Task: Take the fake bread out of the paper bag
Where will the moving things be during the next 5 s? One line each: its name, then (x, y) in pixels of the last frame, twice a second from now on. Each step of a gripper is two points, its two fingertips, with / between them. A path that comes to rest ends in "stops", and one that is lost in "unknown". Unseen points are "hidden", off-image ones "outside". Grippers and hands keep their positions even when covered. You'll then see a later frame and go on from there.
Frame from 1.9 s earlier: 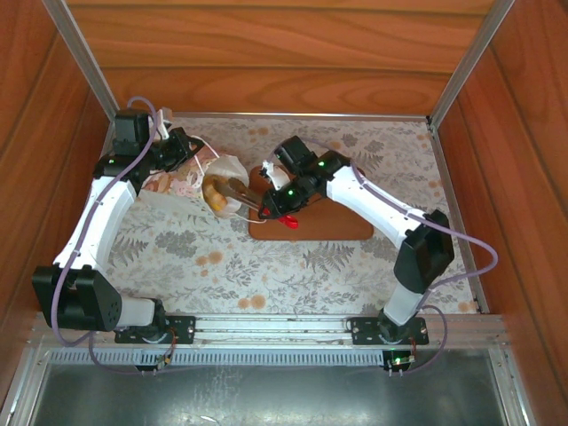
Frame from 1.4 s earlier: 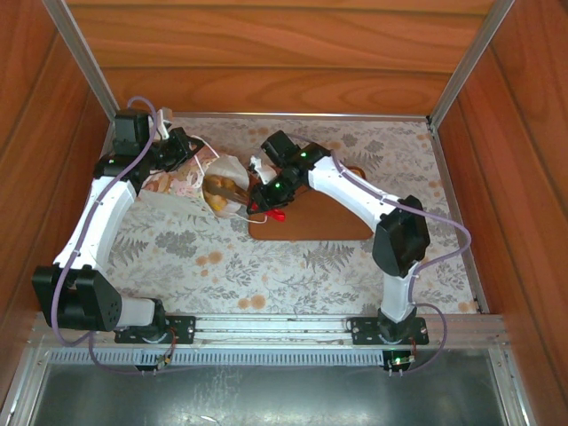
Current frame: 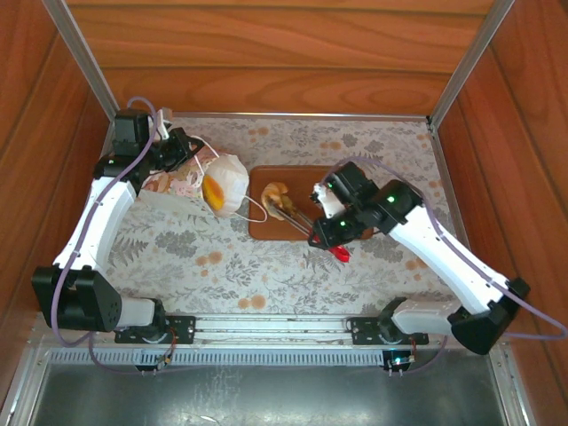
metal tongs with red handle: (307, 231) (336, 238) (340, 231) (332, 230) (324, 229) (340, 234) (343, 234) (303, 212) (273, 213) (244, 213) (243, 212)
round twisted bread: (277, 201) (320, 217) (330, 217) (336, 217) (343, 217) (351, 217) (354, 217) (354, 217) hidden hidden hidden
robot's right gripper: (309, 243)/(318, 241) (338, 251)/(348, 249) (343, 243)/(355, 239) (336, 235)/(348, 232) (324, 242)/(334, 240) (342, 251)/(354, 250) (341, 249)/(353, 248) (304, 228)/(313, 226) (271, 227)/(279, 221) (252, 231)/(261, 222) (251, 230)/(258, 221)

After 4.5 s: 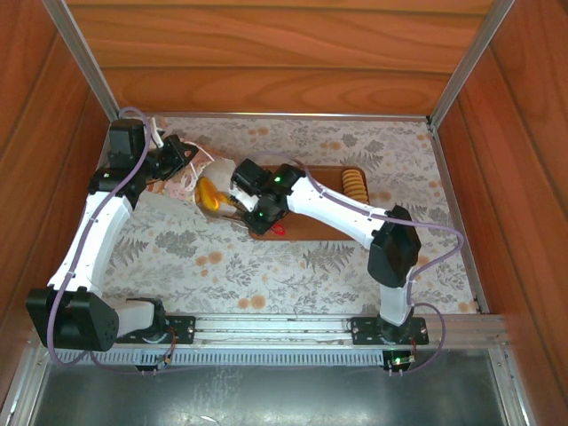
metal tongs with red handle: (244, 213) (243, 212) (242, 212) (246, 211) (274, 214) (298, 226) (315, 231) (325, 228) (332, 216) (324, 216) (325, 207)
small yellow bread roll: (209, 193) (209, 193) (210, 192) (215, 189) (238, 184) (267, 195) (287, 201) (295, 203) (297, 204) (298, 202) (305, 192)
robot's right gripper: (252, 231)/(261, 222) (251, 230)/(258, 221) (256, 227)/(263, 218) (257, 224)/(263, 219) (283, 230)/(289, 228) (306, 242)/(313, 242) (315, 241)/(322, 244) (327, 242)/(335, 245) (331, 228)/(343, 227) (328, 231)/(340, 224) (333, 221)/(341, 215)

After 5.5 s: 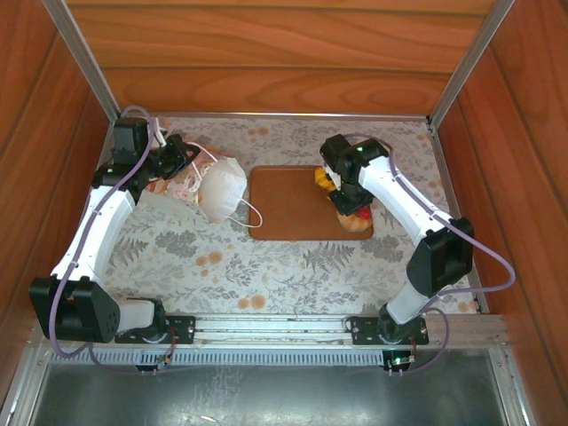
metal tongs with red handle: (341, 196) (342, 196) (343, 197) (344, 197) (345, 195) (331, 194) (294, 200) (267, 225) (242, 220) (226, 217) (224, 216)
robot's left gripper: (198, 149)/(199, 149) (198, 149)/(199, 149) (198, 149)/(199, 149) (198, 149)/(199, 149) (198, 149)/(199, 149) (196, 149)/(196, 149) (184, 151)/(184, 151) stops
robot's right gripper: (349, 211)/(358, 206) (351, 209)/(360, 203) (352, 210)/(362, 203) (355, 212)/(364, 206) (353, 206)/(364, 200) (338, 202)/(350, 197) (301, 224)/(310, 218) (276, 247)/(283, 239) (245, 233)/(252, 223) (232, 227)/(240, 216) (227, 226)/(234, 216)

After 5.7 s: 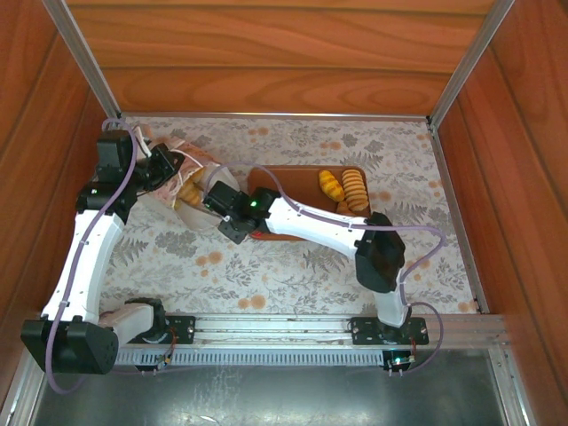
metal tongs with red handle: (221, 215) (239, 219) (276, 227) (325, 234) (337, 236) (336, 230) (330, 223) (333, 224) (335, 223) (335, 220) (308, 220)
croissant: (187, 190) (201, 193) (230, 197) (291, 201) (319, 213) (323, 213) (323, 215) (324, 216) (324, 217) (324, 217) hidden
robot's right gripper: (233, 226)/(239, 218) (250, 232)/(257, 225) (287, 242)/(294, 236) (331, 248)/(340, 243) (345, 250)/(356, 246) (344, 243)/(357, 237) (340, 235)/(351, 229) (344, 237)/(355, 232) (344, 237)/(356, 231) (344, 234)/(356, 227) (321, 227)/(331, 222)

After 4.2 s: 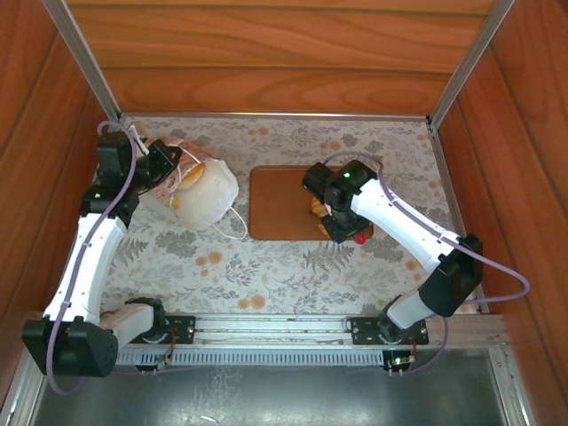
metal tongs with red handle: (335, 223) (335, 218) (291, 221) (254, 208) (228, 205) (216, 203) (210, 198) (208, 196) (211, 197) (217, 199) (226, 205)
large oval bread loaf: (186, 174) (186, 174) (186, 174) (186, 174) (186, 174) (183, 173) (180, 172) (179, 172) (182, 175) (187, 181) (195, 192)
robot's right gripper: (343, 236)/(355, 230) (339, 231)/(351, 225) (304, 232)/(312, 226) (269, 224)/(276, 213) (246, 215)/(252, 202) (239, 206)/(244, 191) (236, 199)/(241, 184) (233, 194)/(237, 180) (236, 199)/(239, 191) (239, 204)/(243, 196) (244, 215)/(250, 208)

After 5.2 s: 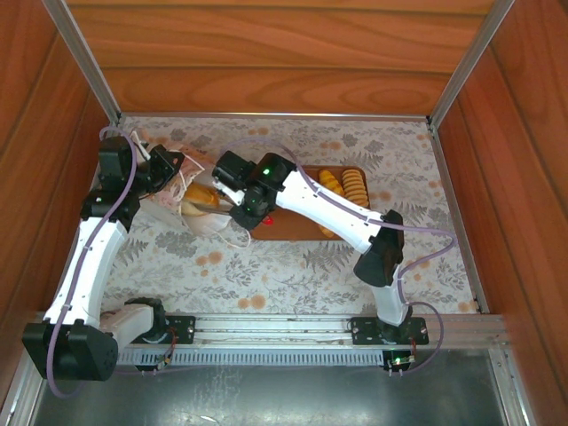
metal tongs with red handle: (231, 209) (232, 208) (236, 206) (231, 216) (229, 216) (226, 214) (223, 212) (227, 215) (239, 217) (258, 216) (284, 225)
large oval bread loaf: (198, 197) (198, 195) (195, 196) (195, 196) (195, 196) (195, 195) (193, 193) (194, 196) (201, 197) (218, 193) (239, 198)
robot's right gripper: (247, 220)/(254, 213) (244, 221)/(254, 213) (253, 213)/(262, 201) (246, 220)/(250, 206) (246, 217)/(249, 202) (248, 222)/(251, 208) (247, 218)/(250, 207) (248, 225)/(252, 215) (253, 229)/(259, 220) (270, 226)/(277, 219) (300, 246)/(307, 238)

